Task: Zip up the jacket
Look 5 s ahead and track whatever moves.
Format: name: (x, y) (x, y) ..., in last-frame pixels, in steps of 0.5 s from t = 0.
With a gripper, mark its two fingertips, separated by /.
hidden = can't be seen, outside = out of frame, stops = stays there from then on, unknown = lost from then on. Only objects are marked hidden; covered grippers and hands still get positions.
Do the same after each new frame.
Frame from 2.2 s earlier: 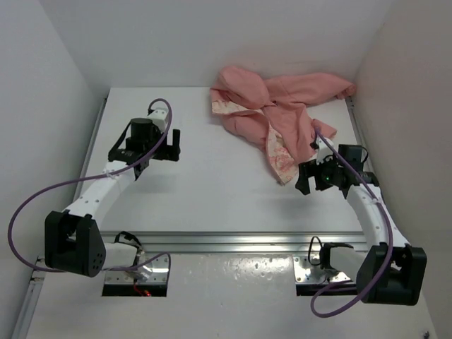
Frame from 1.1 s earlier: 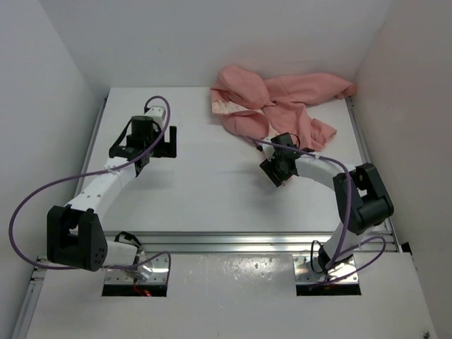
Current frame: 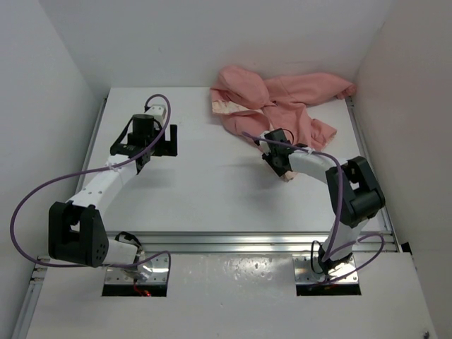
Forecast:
pink hooded jacket: (277, 113) (277, 113) (277, 113) (274, 116) (272, 119) (270, 121) stops
robot's left gripper: (151, 145)/(175, 147) (151, 145)/(175, 147) (153, 147)/(177, 150) (189, 169)/(203, 172) (215, 161)/(223, 158) (235, 157)/(240, 152) (237, 161)/(242, 154) (238, 162)/(242, 153) (229, 162)/(234, 159) (231, 163)/(236, 161) (237, 163)/(238, 162)
robot's right gripper: (281, 170)/(286, 166) (281, 174)/(290, 166) (280, 174)/(280, 174) (242, 161)/(242, 161) (239, 160)/(239, 161) (238, 164)/(238, 165) (239, 161)/(239, 161) (240, 165)/(240, 165) (237, 158)/(237, 159) (233, 155)/(232, 156) (231, 155)/(231, 157)

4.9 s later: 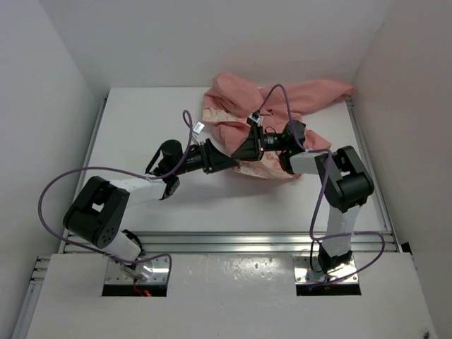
pink hooded jacket: (268, 121) (268, 122) (267, 123) (265, 124) (264, 124) (264, 125) (264, 125) (264, 126) (264, 126) (264, 131) (261, 135)
robot's left gripper: (235, 164)/(238, 162) (238, 163)/(238, 163) (234, 166)/(234, 166) (223, 169)/(223, 169) (221, 168)/(221, 168) (221, 169)/(221, 169) (221, 170)/(221, 170) (221, 170)/(221, 170) (222, 170)/(222, 170) (224, 170)/(224, 170) (227, 164)/(227, 164)
robot's right gripper: (231, 156)/(231, 157) (237, 144)/(235, 154) (250, 152)/(251, 155) (280, 180)/(287, 178) (290, 180)/(301, 181) (287, 168)/(303, 161) (292, 176)/(300, 173) (290, 179)/(297, 175) (292, 178)/(292, 178) (275, 172)/(275, 172) (252, 148)/(252, 148)

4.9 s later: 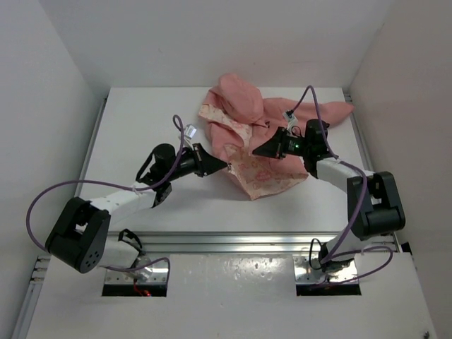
robot's left gripper: (227, 164)/(227, 164) (229, 165)/(229, 165) (232, 156)/(232, 156) (233, 153)/(233, 153) (228, 144)/(228, 144) (229, 141)/(229, 141) (230, 142)/(230, 142) (230, 142)/(230, 142) (229, 140)/(229, 140) stops
robot's right gripper: (254, 151)/(254, 151) (245, 144)/(245, 144) (243, 146)/(243, 146) (241, 138)/(241, 138) (241, 136)/(241, 137) (241, 135)/(241, 135) (239, 135)/(239, 135) (239, 136)/(239, 136) (238, 136)/(238, 136) (236, 137)/(236, 137) (234, 144)/(234, 144)

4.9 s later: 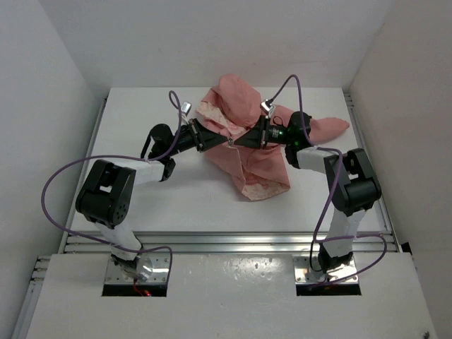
robot's left gripper: (227, 137)/(227, 137) (228, 140)/(228, 140) (228, 140)/(228, 140) (223, 135)/(227, 134) (216, 142)/(222, 154) (228, 177)/(231, 192) (229, 166)/(233, 178) (230, 168)/(234, 178) (228, 168)/(230, 173) stops
robot's right gripper: (234, 142)/(234, 142) (235, 148)/(235, 148) (234, 150)/(234, 150) (236, 161)/(236, 161) (240, 173)/(240, 173) (236, 167)/(236, 167) (235, 166)/(235, 166) stops

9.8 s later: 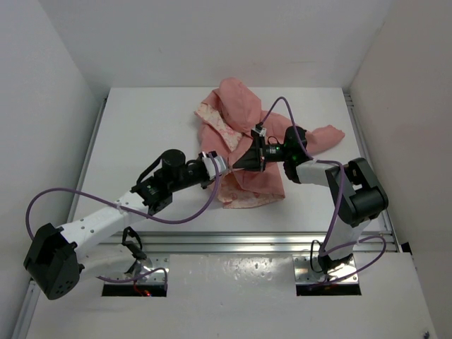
pink hooded jacket: (250, 144) (250, 144) (249, 144) (249, 145) (249, 145) (249, 145) (249, 145) (249, 145) (249, 145) (248, 139) (242, 132)
robot's left gripper: (226, 163)/(228, 169) (224, 162)/(225, 165) (226, 163)/(228, 166) (227, 165)/(228, 168) (225, 164)/(226, 166) (227, 172)/(227, 172) (231, 171)/(231, 171) (230, 167)/(230, 167) (229, 169)/(229, 169) (232, 175)/(232, 175) (244, 187)/(244, 187)
robot's right gripper: (233, 166)/(233, 166) (232, 166)/(232, 166) (231, 166)/(231, 166) (231, 166)/(231, 166) (231, 167)/(231, 167) (236, 164)/(236, 169) (256, 178)/(259, 180) (252, 191)/(253, 192) (267, 187)/(267, 187) (270, 166)/(270, 166) (257, 135)/(257, 136)

